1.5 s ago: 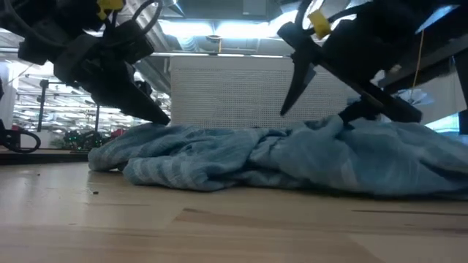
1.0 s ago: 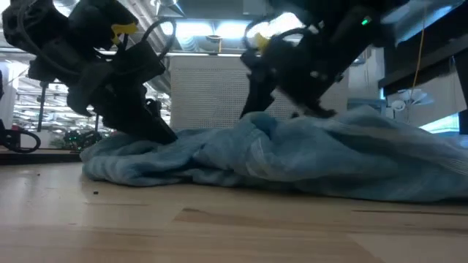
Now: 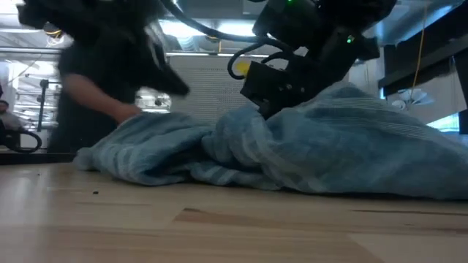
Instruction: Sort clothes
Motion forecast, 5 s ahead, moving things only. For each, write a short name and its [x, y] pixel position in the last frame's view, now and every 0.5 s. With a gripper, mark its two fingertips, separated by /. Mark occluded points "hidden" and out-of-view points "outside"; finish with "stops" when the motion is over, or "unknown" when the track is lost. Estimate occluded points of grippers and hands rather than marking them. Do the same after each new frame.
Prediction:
blue striped cloth: [292, 146] [271, 114] [250, 82] [250, 60] [264, 43] [266, 61] hidden hidden hidden hidden hidden
robot's left gripper: [189, 95]/[186, 99] [175, 5]/[176, 2] [169, 14]/[171, 11] [167, 24]/[169, 20] [166, 30]/[168, 26] [167, 32]/[169, 28] [167, 33]/[169, 29] [167, 33]/[169, 29] [167, 32]/[169, 29] [169, 28]/[168, 23] [165, 18]/[164, 11]
robot's right gripper: [260, 167]/[258, 165] [267, 121]/[266, 121] [253, 3]/[253, 2] outside outside [266, 6]/[266, 5] [249, 86]/[250, 85] [239, 115]/[240, 114] [243, 71]/[245, 68] [265, 33]/[265, 31] outside

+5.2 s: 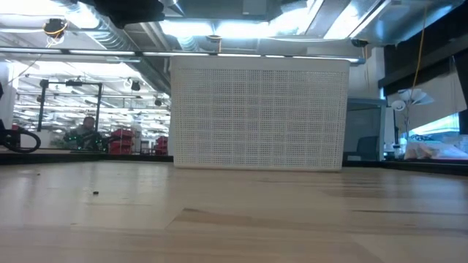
robot's left gripper: [163, 16]/[162, 9] [161, 10]/[160, 5] [141, 20]/[141, 19] [123, 34]/[123, 34] [111, 36]/[111, 36] [108, 36]/[107, 36] [112, 53]/[112, 53] stops
robot's right gripper: outside [318, 11]/[316, 11] [330, 21]/[330, 21] [336, 44]/[336, 44] [345, 59]/[345, 59] [355, 55]/[355, 55] [360, 59]/[360, 59] [364, 60]/[364, 60] stops

